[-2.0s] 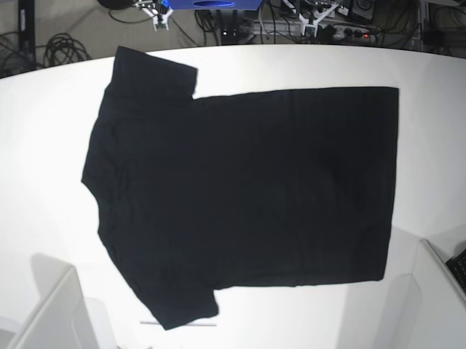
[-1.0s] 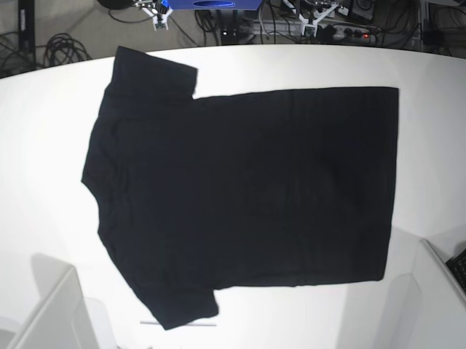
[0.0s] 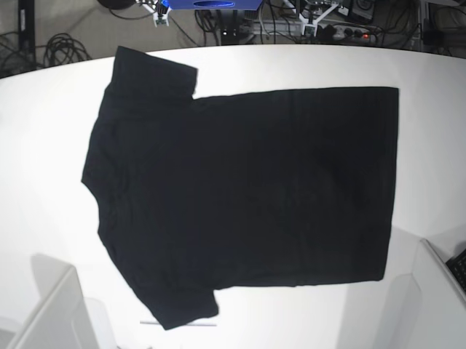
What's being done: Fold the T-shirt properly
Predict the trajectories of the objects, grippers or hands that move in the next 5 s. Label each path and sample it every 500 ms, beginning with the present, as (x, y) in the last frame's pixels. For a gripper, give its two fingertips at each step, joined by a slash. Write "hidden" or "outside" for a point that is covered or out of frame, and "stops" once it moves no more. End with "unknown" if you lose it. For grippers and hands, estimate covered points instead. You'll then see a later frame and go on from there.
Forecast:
robot's left gripper: (303, 13)/(303, 13) (311, 8)/(311, 8) outside (337, 15)/(336, 15) (338, 34)/(338, 34) (366, 65)/(366, 65) (369, 75)/(369, 74) (369, 80)/(369, 80) (370, 80)/(370, 80) (387, 84)/(371, 84) (388, 78)/(376, 80)
robot's right gripper: outside outside outside (112, 11)/(112, 11) (94, 40)/(94, 40) (100, 88)/(100, 88) (94, 114)/(94, 114) (100, 110)/(100, 110) (104, 115)/(100, 106) (93, 105)/(85, 94) (112, 103)/(101, 95)

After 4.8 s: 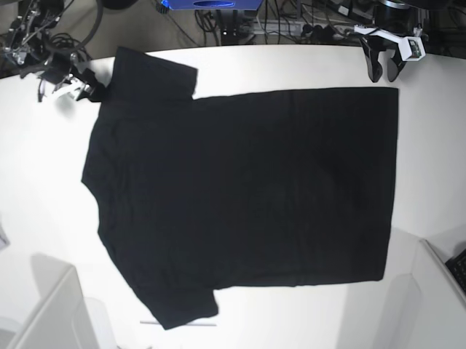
black T-shirt: (234, 188) (234, 188) (234, 188) (234, 188) (234, 188) (234, 188) (234, 184) (234, 175) (234, 172) (234, 175) (234, 179)
robot's left gripper: (388, 81)/(373, 82) (399, 76)/(380, 82) (408, 85)/(394, 95) (408, 86)/(393, 97) (395, 103)/(380, 114) (386, 104)/(386, 105) (388, 96)/(387, 96) (391, 92)/(390, 93) (390, 102)/(390, 102) (396, 115)/(395, 116) (396, 125)/(395, 126)
robot's right gripper: (99, 102)/(89, 93) (126, 103)/(115, 96) (123, 94)/(122, 94) (124, 93)/(124, 93) (124, 93)/(124, 93) (124, 93)/(124, 93) (124, 90)/(124, 90) (119, 73)/(119, 73) (120, 89)/(120, 89) (119, 113)/(119, 113) (119, 132)/(118, 132)

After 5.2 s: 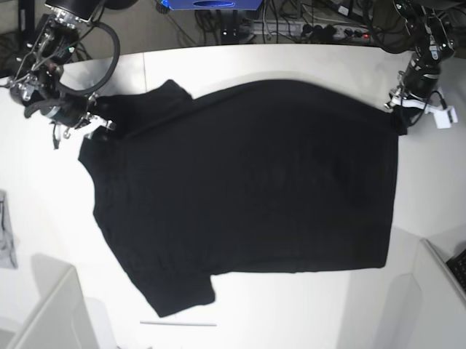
black T-shirt: (234, 181) (235, 187) (237, 191) (238, 198) (238, 201) stops
robot's left gripper: (396, 131)/(396, 131) (403, 132)/(402, 132) (405, 132)/(404, 132) (410, 142)/(409, 142) (400, 154)/(400, 155) (407, 152)/(407, 152) (407, 158)/(406, 158) (409, 153)/(404, 161) (439, 143)/(424, 165) (425, 108)/(409, 127) (416, 117)/(402, 136)
robot's right gripper: (118, 142)/(117, 142) (119, 153)/(119, 153) (129, 171)/(129, 171) (130, 183)/(130, 182) (140, 193)/(140, 192) (134, 203)/(134, 203) (137, 203)/(136, 203) (140, 208)/(132, 198) (105, 210)/(98, 198) (108, 158)/(102, 141) (105, 147)/(102, 130)

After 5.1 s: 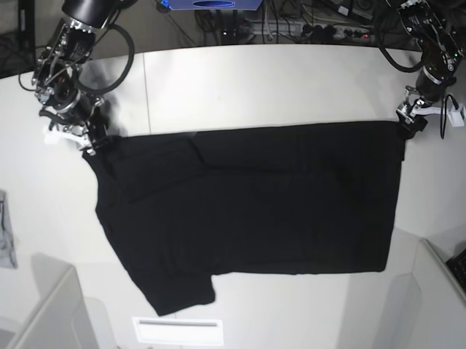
black T-shirt: (240, 202) (240, 202) (240, 202) (240, 202) (241, 189) (242, 172) (242, 159) (242, 145) (242, 141) stops
robot's left gripper: (417, 122)/(403, 141) (414, 127)/(401, 146) (409, 133)/(402, 145) (392, 140)/(391, 141) (401, 128)/(400, 129) (403, 112)/(402, 113) (403, 97)/(402, 98) (402, 82)/(401, 83) (403, 80)/(402, 81) (403, 80)/(402, 81) (430, 73)/(405, 91)
robot's right gripper: (103, 152)/(100, 134) (98, 155)/(95, 138) (96, 161)/(93, 143) (95, 149)/(95, 147) (92, 139)/(91, 138) (86, 118)/(86, 117) (87, 101)/(86, 99) (84, 92)/(84, 91) (87, 81)/(87, 79) (87, 79)/(87, 78) (77, 83)/(72, 67)

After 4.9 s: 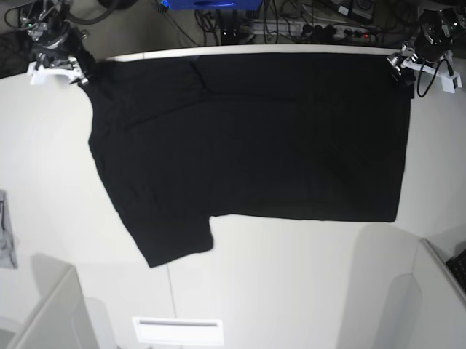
robot's left gripper: (418, 74)/(393, 89) (458, 81)/(437, 100) (439, 131)/(439, 131) (439, 139)/(431, 143) (448, 138)/(431, 147) (448, 138)/(431, 147) (448, 138)/(431, 147) (448, 138)/(431, 147) (449, 146)/(434, 157) (440, 188)/(422, 197) (418, 224)/(398, 231)
robot's right gripper: (87, 85)/(81, 70) (62, 112)/(56, 97) (69, 180)/(60, 167) (106, 225)/(92, 215) (126, 245)/(109, 237) (125, 248)/(104, 239) (137, 244)/(114, 237) (145, 242)/(125, 237) (134, 236)/(134, 236) stops

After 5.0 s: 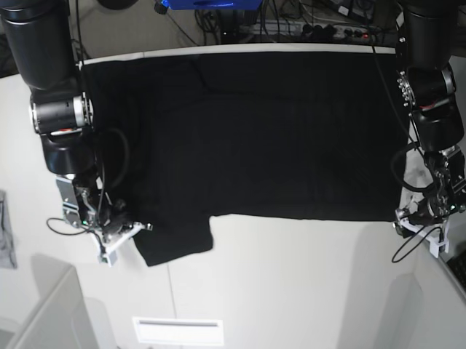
robot's left gripper: (418, 224)/(398, 231) (411, 217)/(391, 224) (411, 216)/(391, 222) (410, 217)/(391, 223) (412, 220)/(392, 226) (401, 220)/(382, 227) (392, 221)/(391, 221) (388, 223)/(387, 223) (384, 220)/(384, 220) (379, 198)/(378, 198) (386, 181)/(385, 181)
robot's right gripper: (134, 236)/(133, 236) (132, 235)/(132, 235) (132, 235)/(132, 235) (132, 235)/(132, 235) (132, 235)/(132, 235) (132, 235)/(132, 235) (132, 235)/(132, 235) (128, 247)/(127, 247) (124, 235)/(124, 235) (119, 226)/(119, 226) (113, 216)/(112, 216)

